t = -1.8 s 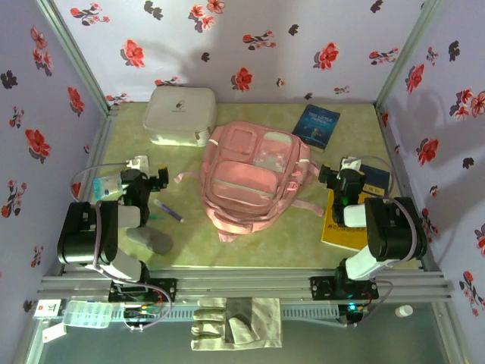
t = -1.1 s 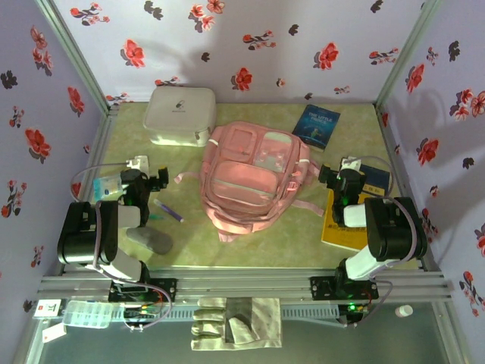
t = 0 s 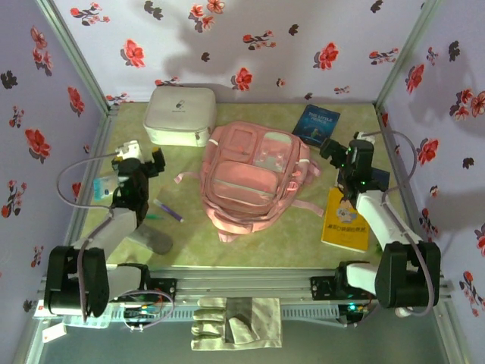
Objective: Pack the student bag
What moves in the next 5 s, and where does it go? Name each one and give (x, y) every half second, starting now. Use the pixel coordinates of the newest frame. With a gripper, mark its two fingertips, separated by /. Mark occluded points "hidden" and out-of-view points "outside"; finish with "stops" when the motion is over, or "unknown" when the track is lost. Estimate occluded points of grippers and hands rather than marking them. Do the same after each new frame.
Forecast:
pink backpack: (253, 177) (253, 177) (252, 175) (233, 171) (230, 166) (237, 161) (239, 159) (239, 157) (238, 150) (237, 150) (233, 148)
white zippered case: (180, 116) (180, 116) (180, 116) (167, 115) (159, 115) stops
robot's left gripper: (126, 156)/(154, 149) (182, 164)/(205, 157) (212, 187)/(228, 181) (194, 179)/(209, 171) (187, 169)/(205, 163) (203, 148)/(220, 143) (202, 156)/(220, 151) (213, 175)/(228, 170) (203, 159)/(221, 154) (222, 181)/(242, 180) (243, 186)/(255, 187)
robot's right gripper: (330, 143)/(353, 156) (297, 156)/(316, 166) (292, 161)/(301, 167) (273, 159)/(279, 162) (272, 161)/(274, 163) (278, 167)/(283, 173) (277, 176)/(282, 183) (276, 177)/(279, 180) (267, 177)/(270, 182) (266, 177)/(266, 178) (264, 168)/(264, 168)

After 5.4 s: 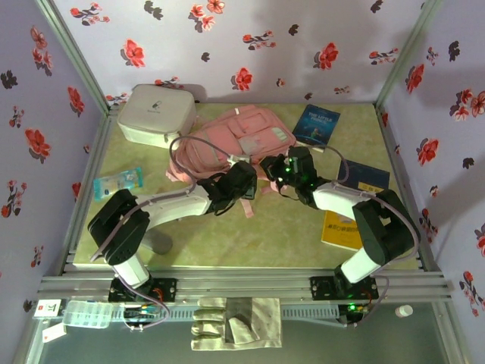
robot's left gripper: (244, 181)/(252, 182) (242, 176)/(251, 177) (246, 176)/(246, 176) (240, 184)/(240, 184) (244, 182)/(252, 183) (242, 173)/(247, 173) (242, 171)/(247, 172) (243, 173)/(244, 173) (225, 190)/(225, 190) (219, 192)/(222, 192) (220, 192)/(221, 192)

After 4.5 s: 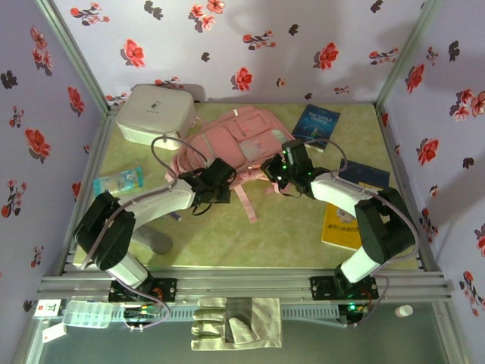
pink backpack: (230, 149) (231, 149) (236, 151) (244, 153) (246, 153) (248, 154) (246, 155) (245, 159) stops
robot's left gripper: (219, 192)/(222, 192) (220, 192)/(221, 192) (215, 195)/(216, 195) (234, 196)/(234, 197) (243, 204)/(243, 204) (239, 205)/(240, 205) (226, 200)/(226, 200) (244, 208)/(244, 208) (245, 208)/(245, 208) (243, 207)/(244, 208) (226, 205)/(227, 205)
robot's right gripper: (263, 168)/(263, 168) (263, 168)/(263, 168) (275, 171)/(276, 172) (283, 162)/(293, 175) (267, 180)/(273, 192) (267, 185)/(269, 187) (272, 173)/(273, 175) (278, 167)/(285, 176) (271, 175)/(279, 187) (271, 186)/(273, 189) (275, 183)/(277, 185)

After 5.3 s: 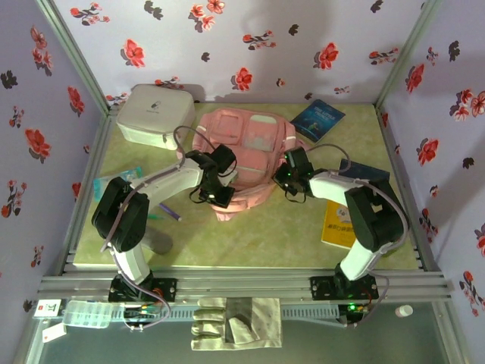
pink backpack: (243, 158) (244, 159) (248, 161) (248, 160) (248, 159) (250, 157) (256, 156) (259, 156) (257, 155) (255, 153) (248, 148)
robot's left gripper: (223, 205)/(224, 205) (248, 202)/(249, 203) (253, 204)/(254, 205) (251, 206)/(252, 206) (227, 204)/(228, 204) (221, 196)/(221, 196) (249, 202)/(250, 202) (251, 204)/(251, 204) (224, 197)/(224, 197) (213, 180)/(213, 181) (188, 166)/(201, 167)
robot's right gripper: (277, 178)/(279, 179) (285, 166)/(294, 176) (278, 183)/(289, 197) (281, 189)/(283, 191) (284, 185)/(285, 186) (288, 171)/(300, 181) (288, 181)/(303, 197) (289, 196)/(298, 206) (290, 196)/(295, 201) (284, 192)/(288, 197) (255, 178)/(260, 185)

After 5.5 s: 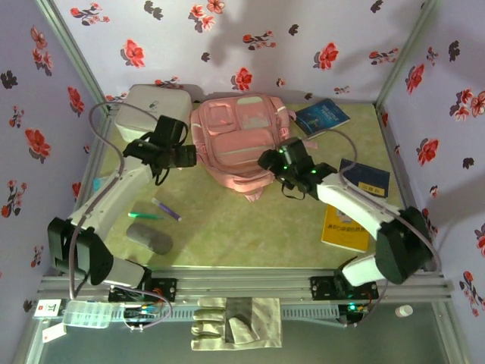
yellow book: (347, 220) (347, 220) (346, 220) (305, 208) (305, 208) (305, 208) (305, 208) (305, 208) (305, 207) (306, 205) (308, 202)
robot's left gripper: (162, 156)/(188, 155) (163, 164)/(192, 164) (171, 164)/(199, 164) (182, 166)/(209, 165) (241, 182)/(265, 182) (276, 192)/(296, 193) (281, 199)/(296, 199) (282, 201)/(296, 200) (284, 201)/(298, 201) (286, 198)/(297, 198) (293, 191)/(301, 190)
robot's right gripper: (264, 161)/(281, 174) (312, 186)/(333, 198) (316, 196)/(335, 208) (282, 182)/(297, 197) (308, 178)/(323, 192) (322, 199)/(332, 206) (322, 205)/(327, 209) stops

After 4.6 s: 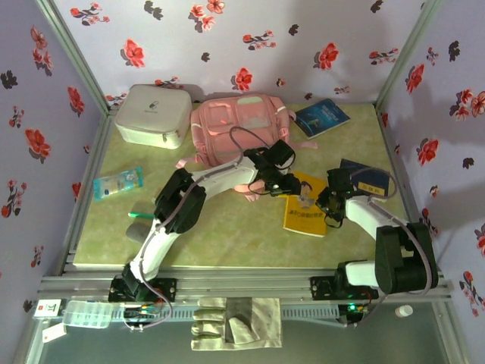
yellow book: (307, 204) (308, 201) (283, 179) (258, 156) (242, 140) (238, 132) (234, 124) (251, 134) (287, 149) (302, 158) (304, 165)
robot's left gripper: (288, 195)/(298, 194) (293, 192)/(301, 191) (296, 192)/(298, 192) (263, 160)/(265, 160) (223, 133)/(224, 132) (224, 124)/(225, 122) (223, 127)/(224, 125) (216, 146)/(225, 136) (220, 150)/(243, 156) (237, 155)/(248, 167) (242, 158)/(246, 165)
robot's right gripper: (322, 204)/(326, 207) (321, 202)/(325, 206) (320, 201)/(326, 207) (307, 176)/(320, 190) (273, 149)/(280, 167) (254, 135)/(252, 153) (252, 132)/(251, 141) (263, 142)/(263, 144) (305, 152)/(306, 154) (307, 171)/(308, 173) (309, 172)/(311, 173)

